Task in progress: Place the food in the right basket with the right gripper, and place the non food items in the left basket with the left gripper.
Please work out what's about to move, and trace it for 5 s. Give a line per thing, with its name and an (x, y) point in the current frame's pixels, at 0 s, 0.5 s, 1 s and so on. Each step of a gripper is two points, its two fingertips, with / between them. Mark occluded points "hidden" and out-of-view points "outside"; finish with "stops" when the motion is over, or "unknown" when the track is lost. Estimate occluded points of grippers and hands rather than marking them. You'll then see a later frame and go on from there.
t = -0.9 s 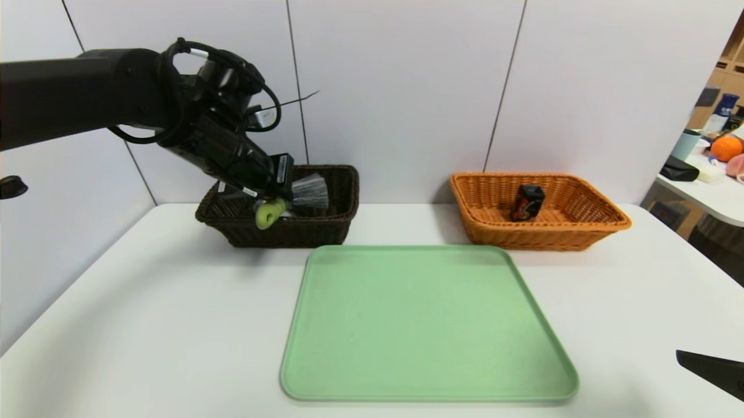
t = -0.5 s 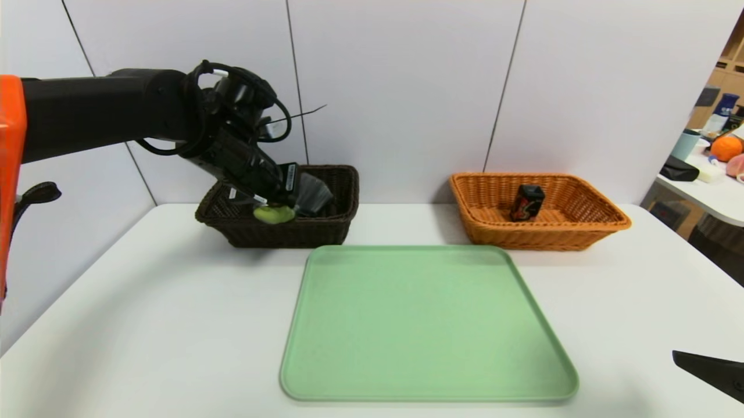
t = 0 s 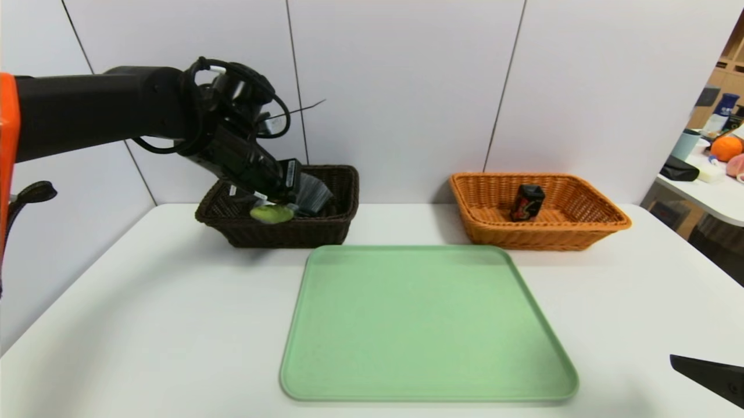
robot's left gripper: (292, 198)/(293, 198) (262, 170)/(275, 169) (244, 172)/(283, 170) (198, 175)/(254, 173) (76, 148)/(163, 133) outside/(29, 177) outside outside outside outside outside
robot's right gripper: (678, 363)/outside (678, 363)/outside (683, 364)/outside (687, 354)/outside (699, 334)/outside (716, 323)/outside outside outside outside outside outside

